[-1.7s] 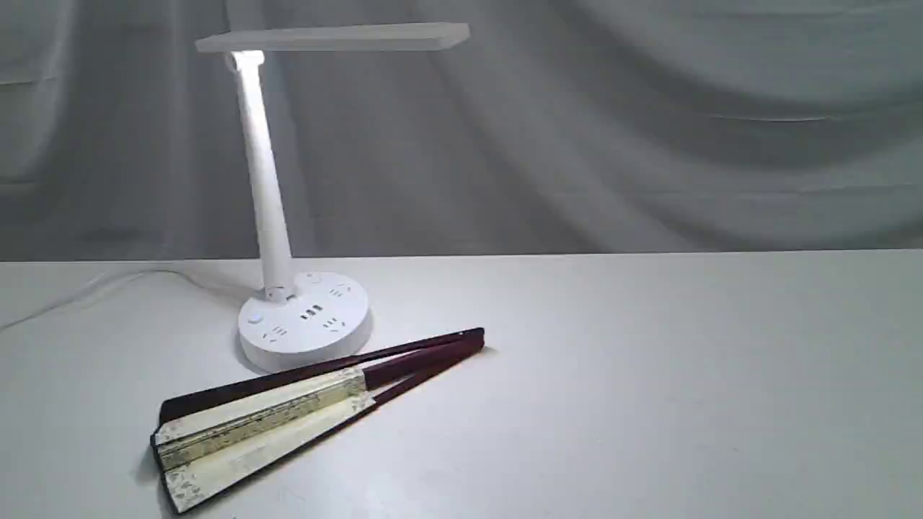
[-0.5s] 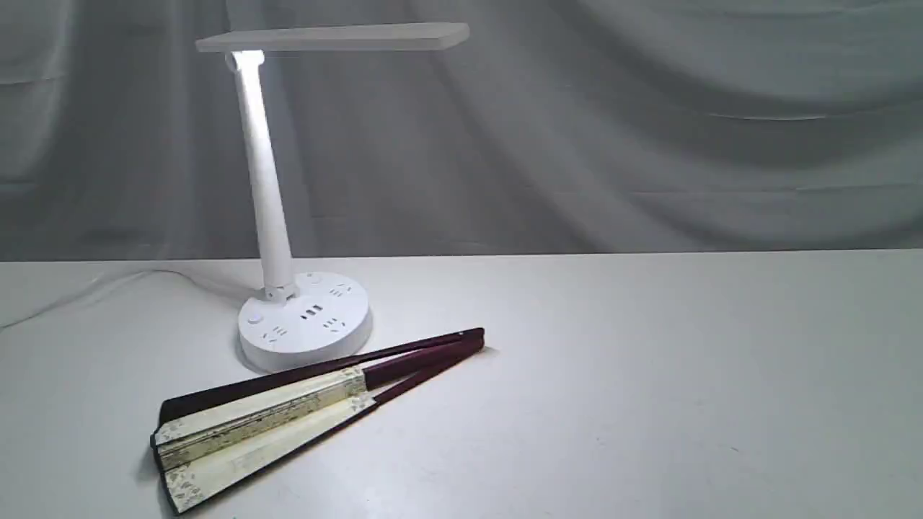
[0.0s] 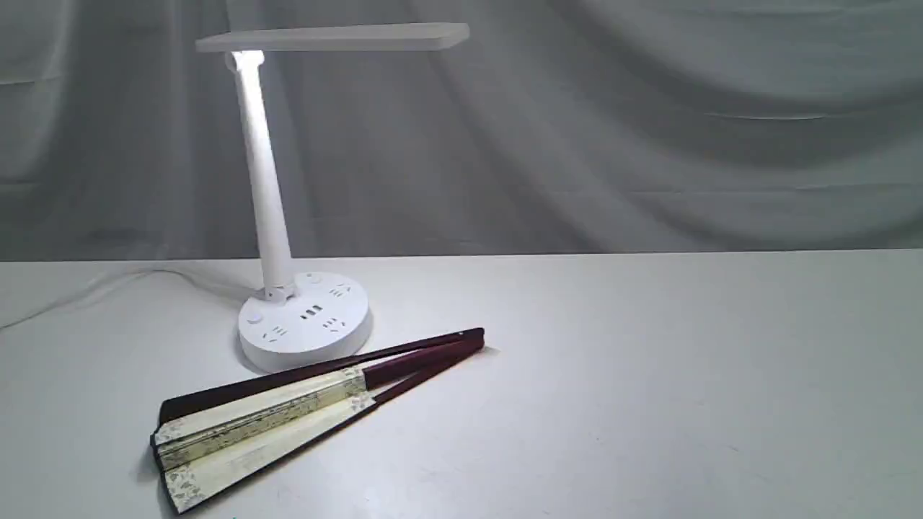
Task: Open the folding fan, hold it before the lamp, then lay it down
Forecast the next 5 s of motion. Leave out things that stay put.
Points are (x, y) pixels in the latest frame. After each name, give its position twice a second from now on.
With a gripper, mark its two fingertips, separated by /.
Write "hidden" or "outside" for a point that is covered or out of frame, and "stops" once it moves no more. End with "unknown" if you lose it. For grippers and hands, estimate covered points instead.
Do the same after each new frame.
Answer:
robot's left gripper: outside outside outside outside outside/(14, 474) outside/(13, 475) outside/(14, 473) outside/(14, 471) outside/(14, 470) outside/(24, 473) outside/(24, 474)
robot's right gripper: outside outside (917, 383)/(921, 384) (777, 345)/(815, 345) (614, 366)/(655, 360) (552, 365)/(587, 361) (454, 423)/(487, 404) (372, 389)/(415, 359) (336, 373)/(382, 346) (335, 368)/(378, 347) (325, 386)/(366, 362)

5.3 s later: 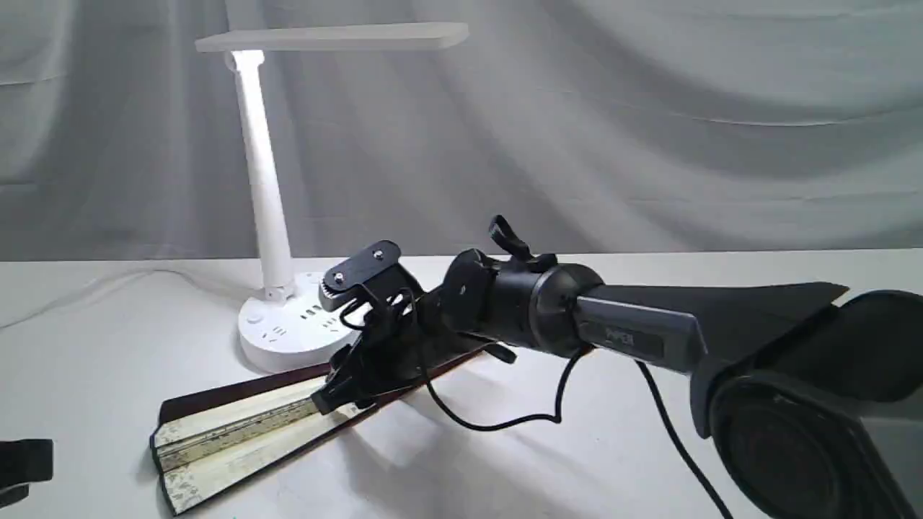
folding paper fan: (286, 417) (286, 417) (284, 425) (286, 443) (296, 454) (296, 454) (296, 454) (296, 454) (300, 450) (316, 431) (330, 428)
robot's left gripper: outside/(24, 478) outside/(23, 493) outside/(23, 493) outside/(23, 493) outside/(23, 493) outside/(27, 504) stops
robot's right gripper: (328, 391)/(368, 364) (328, 396)/(368, 368) (325, 413)/(365, 384) (323, 451)/(361, 421) (348, 442)/(383, 408) (382, 378)/(423, 367) (407, 440)/(440, 421) (409, 452)/(439, 423) (394, 446)/(434, 404) (426, 436)/(478, 409) (474, 444)/(528, 427)

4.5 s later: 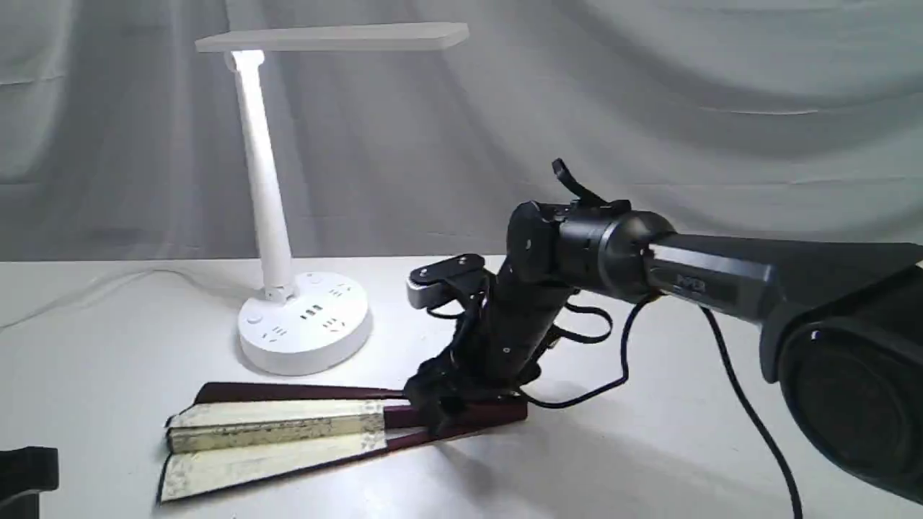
folding paper fan: (316, 431) (330, 428) (343, 426) (331, 435) (319, 443) (319, 443) (319, 443) (319, 443) (319, 443) (316, 443) (306, 453)
robot's right gripper: (426, 436)/(478, 409) (474, 444)/(528, 427) (493, 467)/(544, 444) (439, 486)/(491, 473) (413, 498)/(464, 481) (414, 451)/(464, 443) (392, 393)/(441, 393) (356, 415)/(402, 426) (329, 408)/(370, 430) (327, 410)/(361, 431) (334, 441)/(364, 457)

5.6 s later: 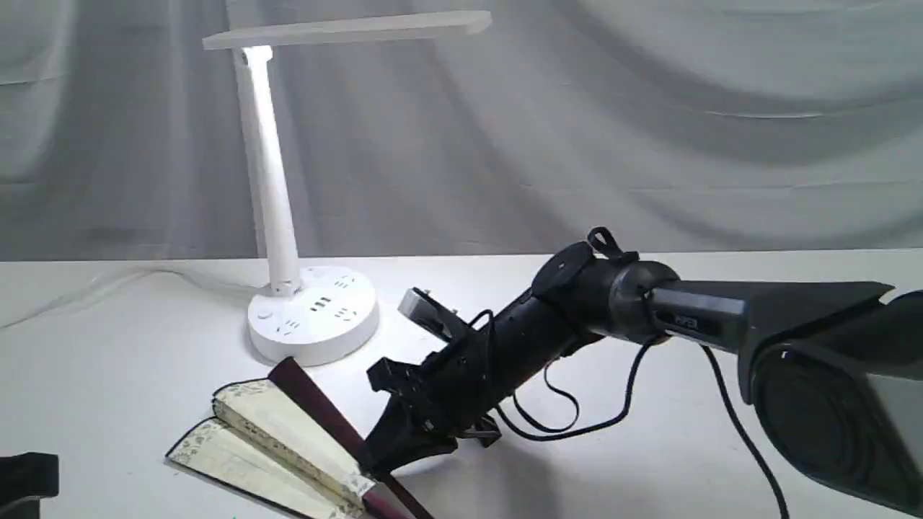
folding paper fan: (304, 463) (317, 456) (379, 358) (399, 369) (431, 371) (482, 344) (490, 332) stops
robot's left gripper: outside/(35, 513) outside/(45, 511) (1, 463)/(34, 455) (31, 419)/(78, 417) (112, 432)/(148, 430) (277, 393)/(311, 409) (291, 322)/(326, 326) (262, 331)/(288, 317) (345, 418)/(348, 357) (413, 355)/(403, 298) (448, 331)/(436, 288)
robot's right gripper: (361, 480)/(369, 483) (368, 453)/(374, 454) (406, 349)/(410, 352) (439, 358)/(443, 362) (481, 362)/(484, 367) (517, 333)/(520, 338) (526, 318)/(529, 323) stops

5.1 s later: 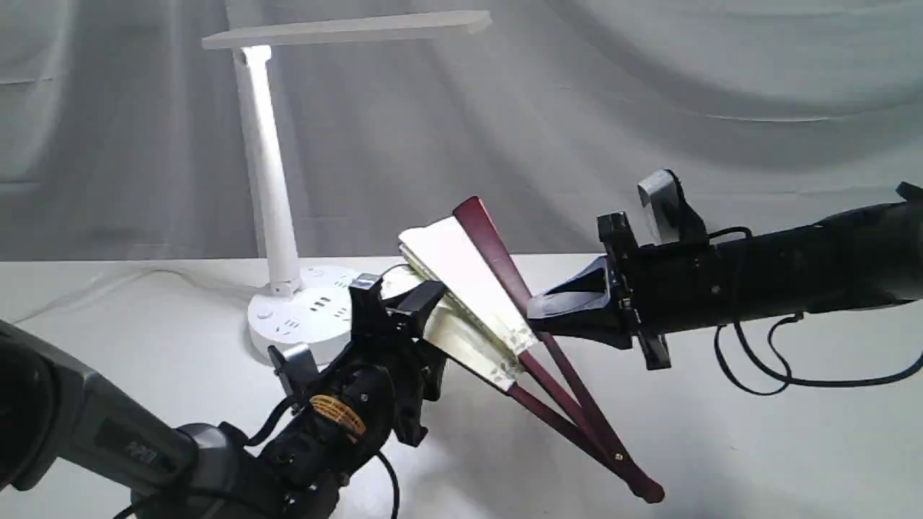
folding paper fan: (489, 329) (490, 330) (490, 331) (491, 328) (495, 332) (499, 342) (514, 352) (534, 355) (535, 355) (532, 350) (547, 336)
robot's left gripper: (451, 327)/(439, 284) (446, 328)/(440, 303) (449, 335)/(438, 300) (447, 328)/(442, 312) (447, 321)/(446, 318) (458, 324)/(457, 323) (492, 318)/(492, 317) (504, 318)/(504, 316) (507, 319)/(507, 318) (504, 314)/(504, 313) (495, 297)/(495, 295)
robot's right gripper: (526, 317)/(528, 322) (526, 317)/(528, 322) (526, 317)/(529, 322) (526, 317)/(529, 322) (525, 312)/(528, 317) (519, 301)/(534, 332) (517, 288)/(535, 324) (518, 286)/(535, 321) (533, 278)/(549, 314) (540, 293)/(543, 300) (553, 279)/(556, 286)

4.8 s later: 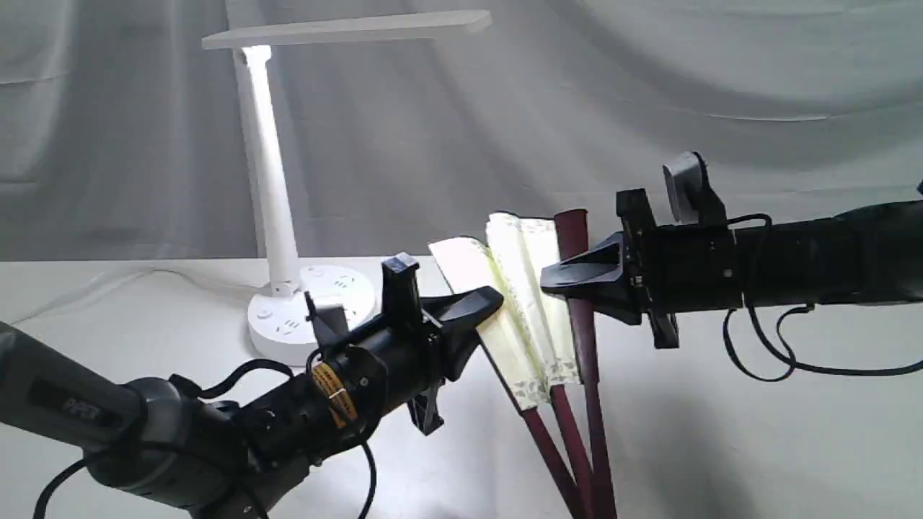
folding paper fan: (532, 346) (570, 320) (615, 326) (651, 325) (694, 308) (723, 296) (724, 272) (717, 262) (699, 270) (678, 275) (657, 281)
robot's left gripper: (501, 300)/(501, 299) (504, 284)/(504, 282) (509, 288)/(508, 286) (518, 302)/(518, 300) (544, 272)/(544, 269) (545, 275)/(545, 273) (532, 257)/(532, 254) (526, 254)/(526, 251) (509, 271)/(509, 268) (502, 281)/(502, 278) (474, 289)/(474, 286)
robot's right gripper: (540, 286)/(542, 293) (587, 267)/(589, 274) (678, 272)/(680, 279) (767, 298)/(767, 306) (856, 305)/(856, 313) outside outside outside outside outside outside

